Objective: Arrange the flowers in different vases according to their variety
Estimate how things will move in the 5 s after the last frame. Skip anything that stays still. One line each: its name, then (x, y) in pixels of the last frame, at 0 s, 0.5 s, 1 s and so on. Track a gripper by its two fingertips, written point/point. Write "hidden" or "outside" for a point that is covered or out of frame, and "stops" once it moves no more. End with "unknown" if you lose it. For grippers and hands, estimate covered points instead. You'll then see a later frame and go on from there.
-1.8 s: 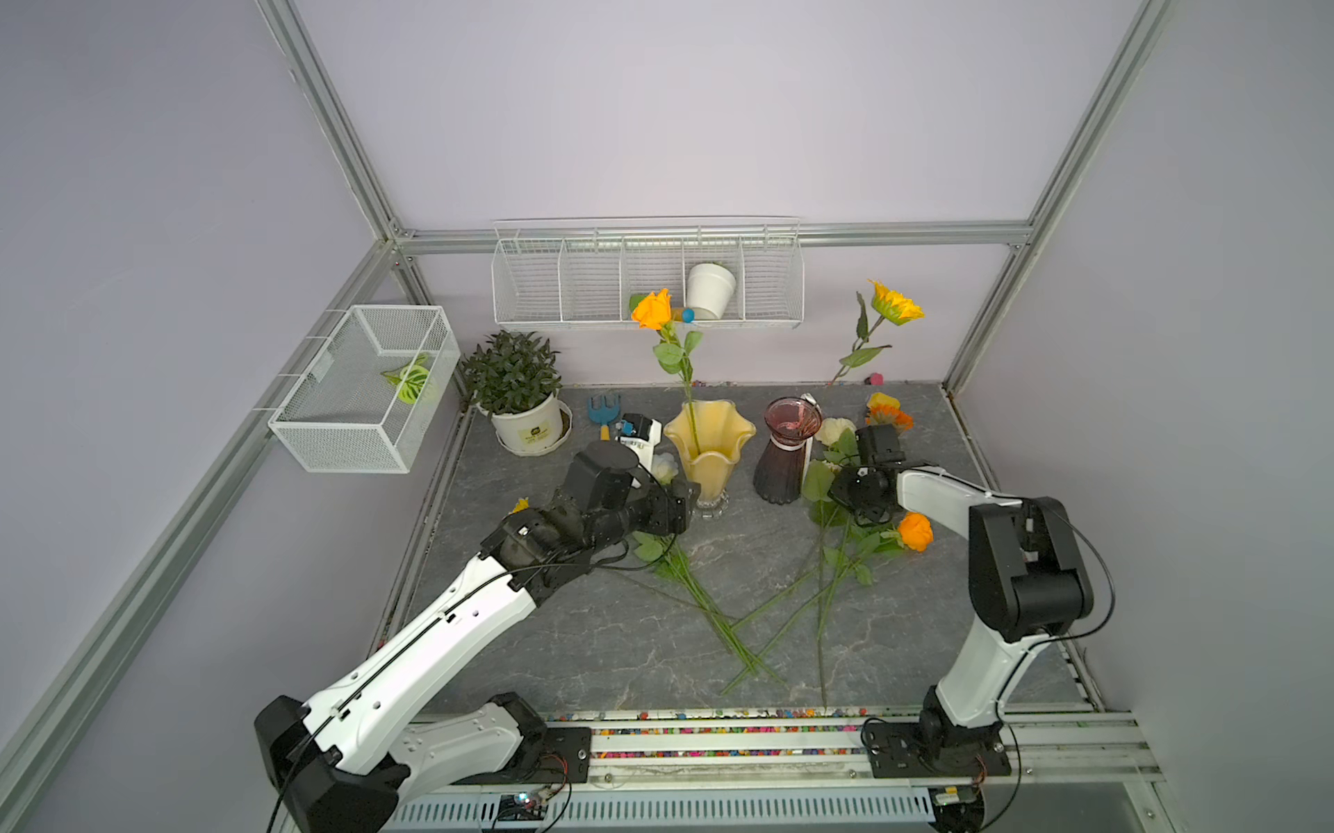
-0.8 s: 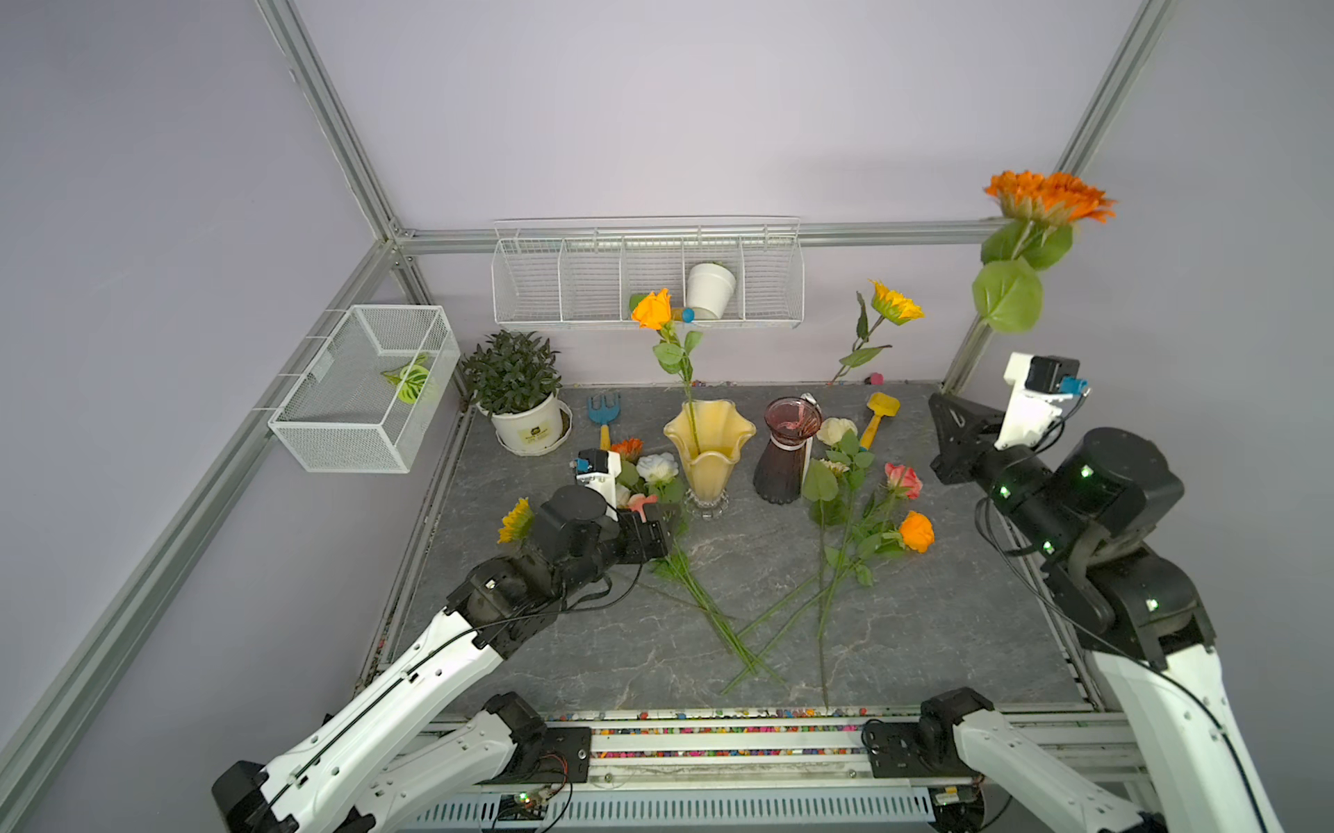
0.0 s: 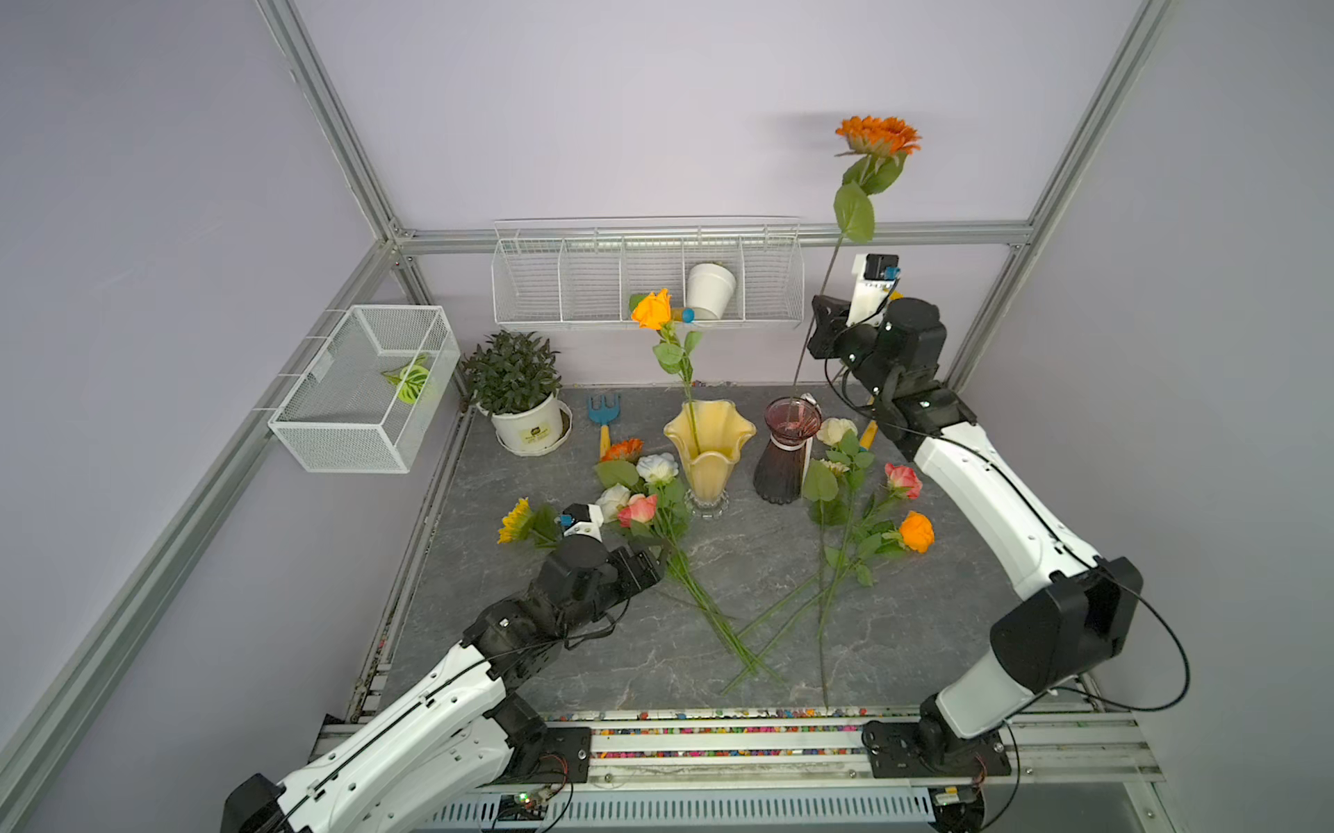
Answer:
orange gerbera: (850, 233) (800, 350) (805, 350) (793, 350) stops
yellow sunflower: (584, 554) (584, 554) (584, 554) (584, 554) (584, 554) (584, 554) (587, 552) (582, 509) (584, 392) (628, 299) (660, 256)
robot's left gripper: (629, 565)/(665, 543) (616, 580)/(648, 549) (592, 613)/(617, 572) (569, 607)/(589, 567) (580, 588)/(598, 555) (587, 569)/(596, 555) (591, 565)/(592, 564) (600, 512)/(601, 511) (597, 420)/(599, 420) (648, 305)/(650, 304) (672, 271)/(675, 271)
robot's right gripper: (816, 297)/(818, 297) (778, 364)/(805, 362) (774, 422)/(798, 413) (765, 464)/(780, 457) (773, 482)/(783, 477) (778, 486)/(785, 483) (783, 486)/(788, 484) (790, 528)/(790, 528) (801, 540)/(802, 539) (824, 544)/(825, 544) (824, 555)/(825, 555)

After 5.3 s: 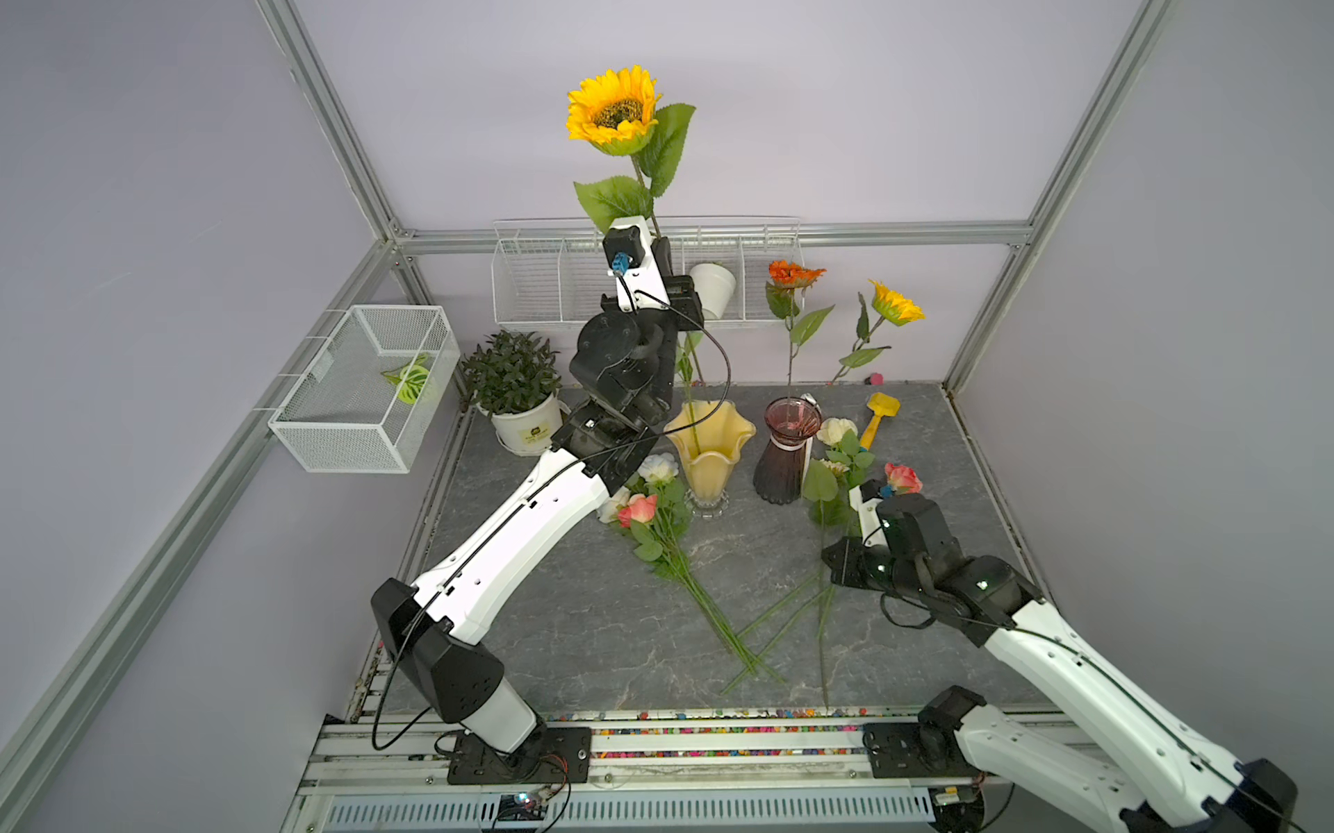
yellow sunflower: (650, 219) (692, 302) (670, 228) (690, 223) (741, 282) (771, 353) (751, 367) (735, 364) stops
robot's left gripper: (663, 242)/(665, 242) (692, 310)/(694, 310) (700, 275)/(702, 275) (730, 256)/(732, 256) (758, 292)/(759, 292) (781, 365)/(791, 367) (750, 385)/(800, 393) (748, 411)/(797, 422) (736, 431)/(783, 452) (683, 477)/(729, 496) (676, 480)/(723, 498)
robot's right gripper: (822, 554)/(823, 554) (824, 555)/(825, 556) (827, 558)/(828, 558) (827, 559)/(828, 560) (834, 557)/(835, 557) (844, 555)/(845, 556) (853, 555)/(858, 557) (851, 523)/(873, 534) (852, 492)/(867, 502) stops

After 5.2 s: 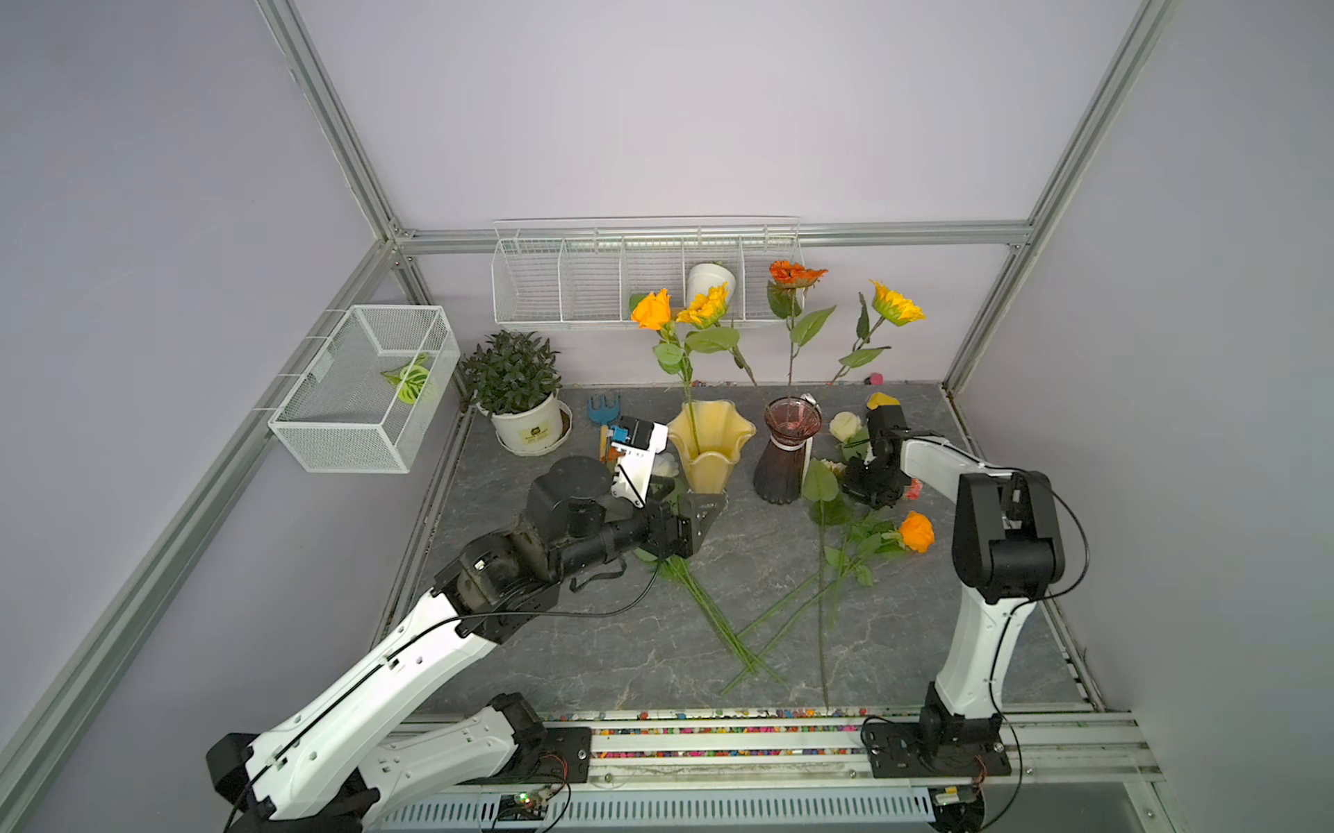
cream rose: (846, 508) (849, 510) (846, 512) (846, 512) (848, 512) (848, 512) (881, 476) (880, 408) (795, 283) (737, 249) (677, 321)
robot's left gripper: (674, 483)/(722, 500) (671, 484)/(718, 500) (663, 486)/(711, 503) (666, 486)/(715, 502) (668, 487)/(716, 503) (668, 487)/(716, 503) (653, 483)/(703, 496) (633, 511)/(688, 508) (635, 550)/(683, 538) (648, 554)/(692, 541) (652, 558)/(695, 546)
robot's right gripper: (852, 495)/(856, 497) (866, 494)/(867, 494) (873, 474)/(882, 478) (851, 488)/(863, 494) (851, 500)/(862, 504) (855, 502)/(856, 503) (905, 466)/(906, 467) (889, 428)/(891, 428) (800, 301)/(802, 301) (748, 256)/(750, 256) (696, 326)/(698, 325)

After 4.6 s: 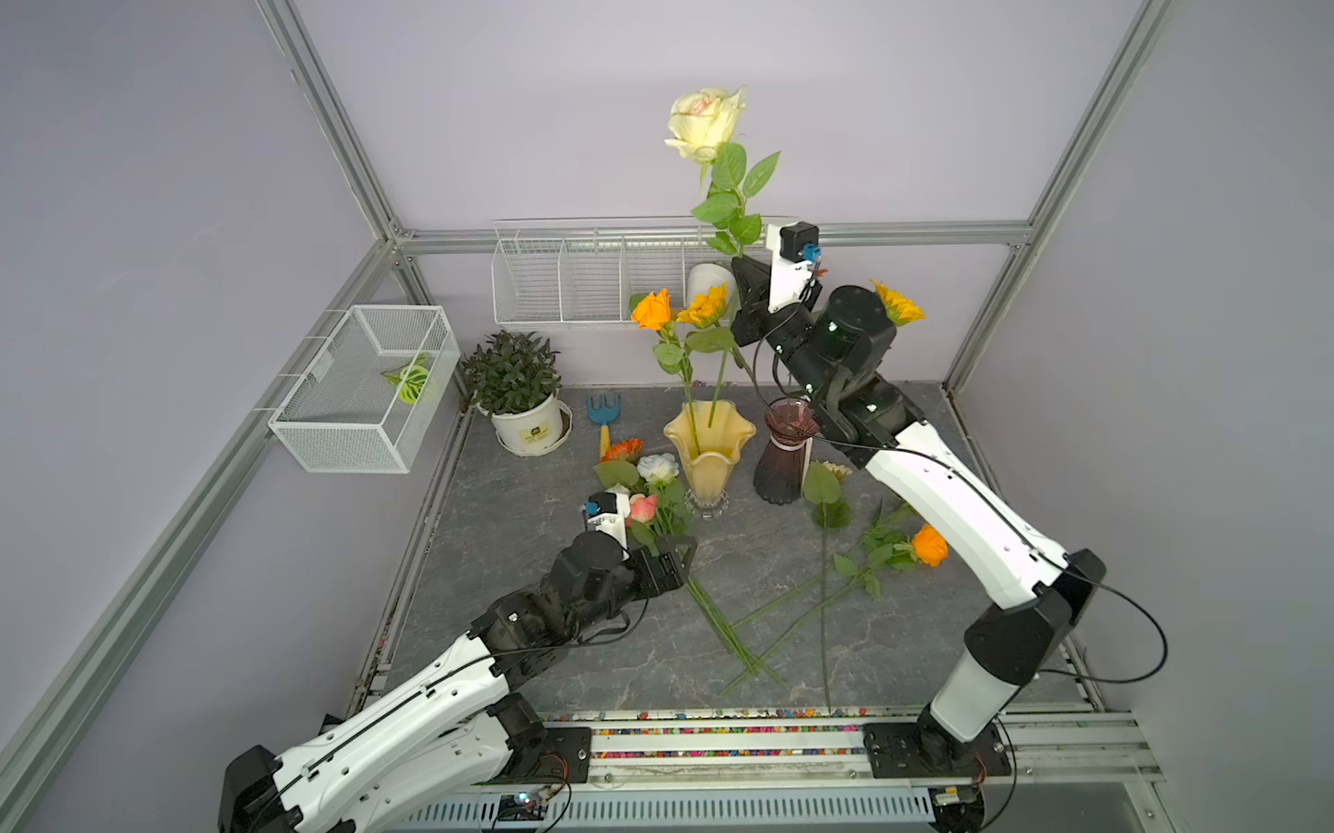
cream rose: (721, 239) (665, 344) (663, 356) stops
bluish-white rose: (686, 546) (686, 546) (686, 546) (686, 546) (686, 546) (686, 546) (687, 544) (690, 539) (688, 525) (667, 489) (662, 397)
robot's left gripper: (650, 554)/(693, 541) (653, 558)/(695, 546) (658, 561)/(698, 548) (680, 569)/(710, 553) (670, 551)/(694, 535) (672, 554)/(694, 540) (678, 550)/(696, 538) (684, 542)/(688, 539) (694, 528)/(698, 527) (653, 521)/(657, 519) (655, 395)/(661, 396)
robot's right gripper: (736, 258)/(739, 257) (685, 358)/(694, 353) (699, 379)/(732, 361) (778, 421)/(795, 412) (793, 492)/(805, 487) (795, 502)/(805, 498) (799, 508)/(808, 504) (799, 509)/(806, 506) (798, 513)/(804, 510) (817, 543)/(820, 541) (805, 558)/(807, 557)

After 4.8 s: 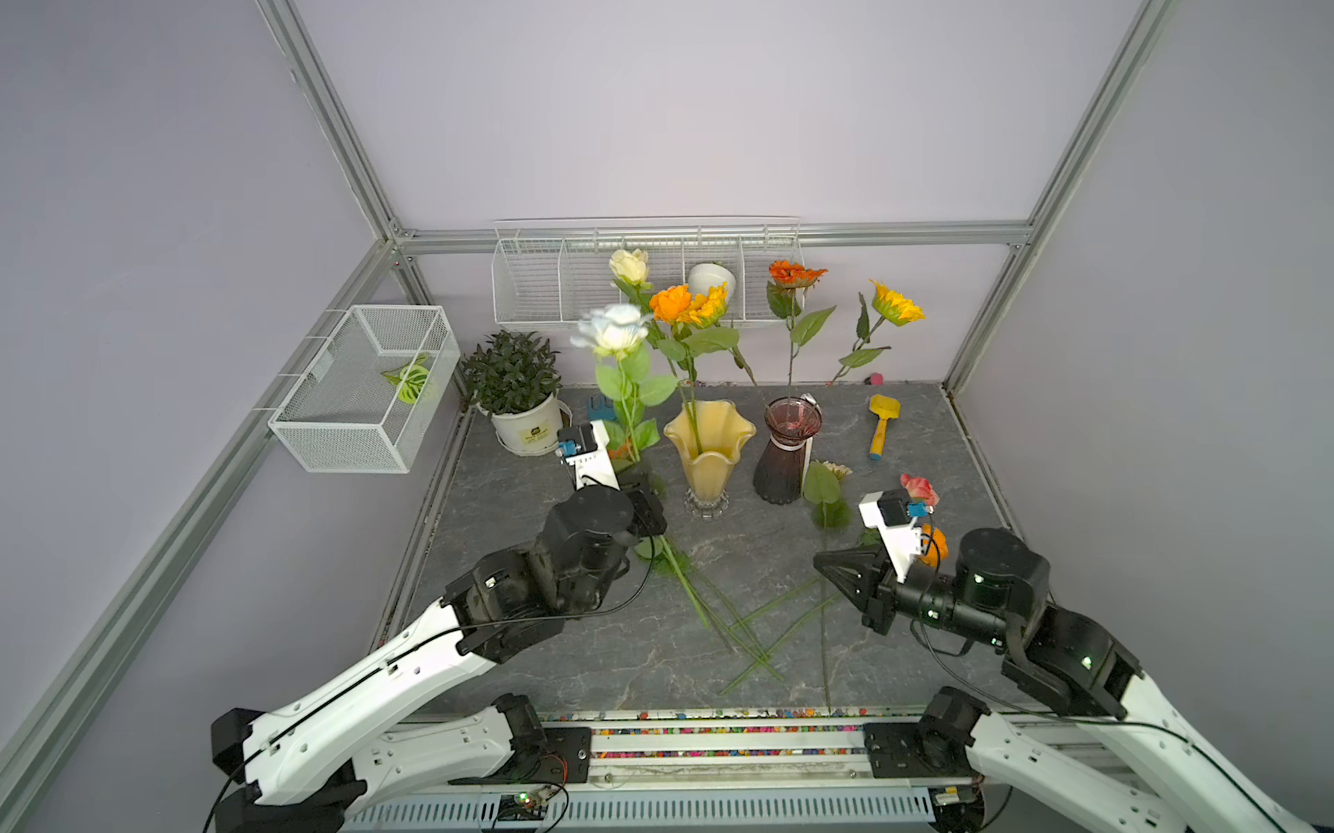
bluish-white rose: (646, 458) (686, 306) (701, 277) (697, 329) (688, 375) (669, 392) (642, 429) (632, 416) stops
orange rose: (855, 585) (855, 585) (855, 585) (855, 585) (855, 585) (855, 585) (855, 585) (857, 585) (863, 568) (908, 447) (898, 304)
robot's left gripper: (642, 465)/(647, 464) (657, 294)/(663, 294) (686, 289)/(691, 289) (684, 355)/(689, 355) (656, 368)/(709, 367) (664, 396)/(720, 406) (674, 430)/(726, 449) (662, 434)/(716, 455) (649, 450)/(701, 467) (628, 509)/(676, 511) (627, 560)/(668, 547)
robot's right gripper: (812, 562)/(813, 560) (803, 546)/(804, 545) (813, 542)/(815, 542) (847, 551)/(869, 560) (831, 565)/(853, 575) (845, 574)/(865, 587) (837, 589)/(856, 602) (844, 585)/(848, 588) (853, 564)/(854, 565) (895, 461)/(896, 462) (858, 304)/(859, 305)

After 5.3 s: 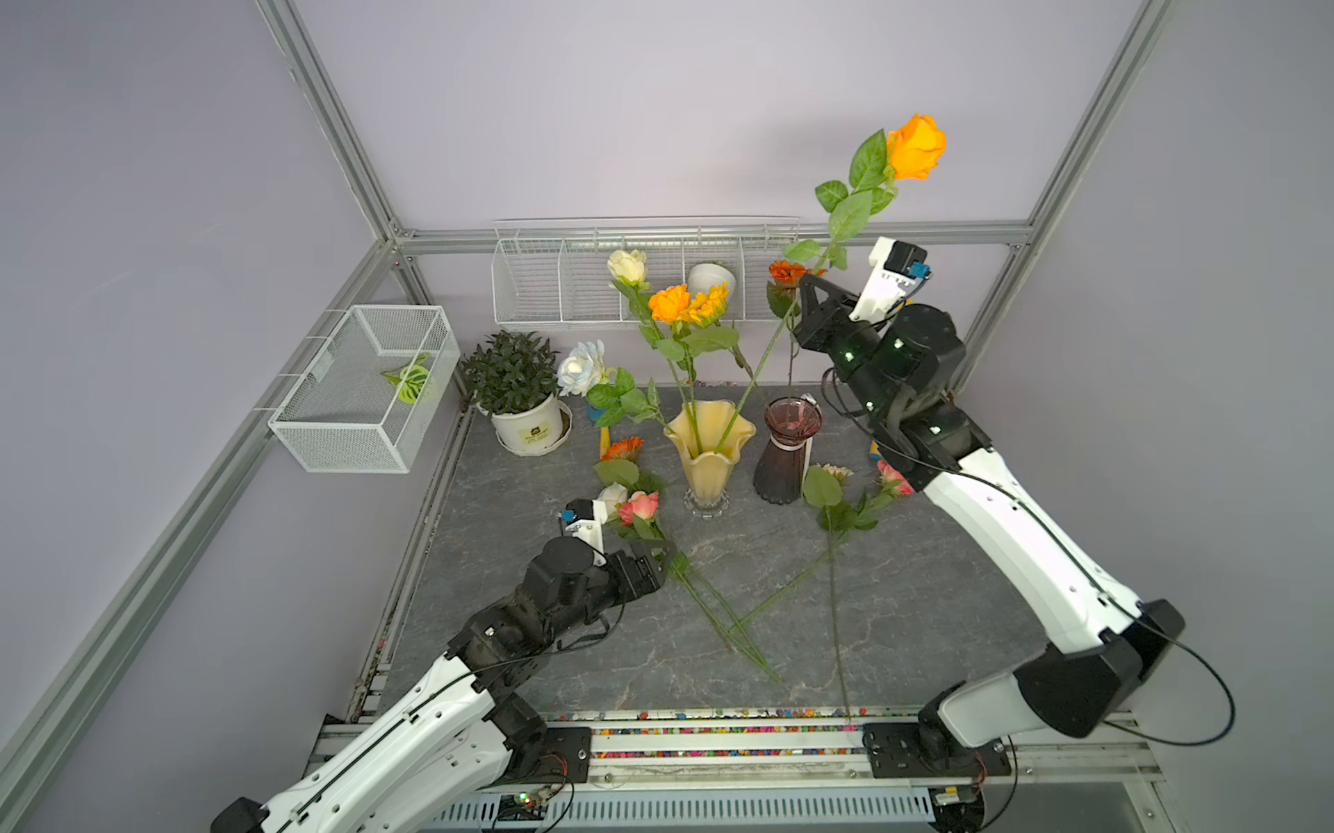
orange rose: (838, 254) (788, 250) (763, 302) (748, 333) stops
pink rose: (684, 569) (684, 569) (684, 569) (684, 569) (684, 569) (684, 569) (689, 566) (700, 561) (665, 535) (633, 525) (614, 550)
white rose: (665, 564) (665, 564) (665, 564) (665, 564) (665, 564) (665, 564) (670, 562) (680, 557) (642, 528) (615, 499) (615, 486)
robot's left gripper: (633, 560)/(672, 545) (643, 563)/(681, 546) (652, 571)/(685, 551) (684, 565)/(712, 544) (698, 598)/(725, 573) (705, 593)/(728, 569) (726, 580)/(729, 577) (727, 584)/(728, 583) (696, 539)/(697, 538) (669, 527)/(670, 526) (678, 523)/(679, 521)
robot's right gripper: (806, 275)/(807, 275) (760, 279)/(762, 279) (724, 375)/(746, 371) (752, 423)/(778, 414) (797, 472)/(819, 463) (807, 492)/(828, 485) (819, 495)/(831, 491) (828, 497)/(839, 494) (825, 499)/(834, 496) (751, 548)/(777, 531) (705, 537)/(721, 521)

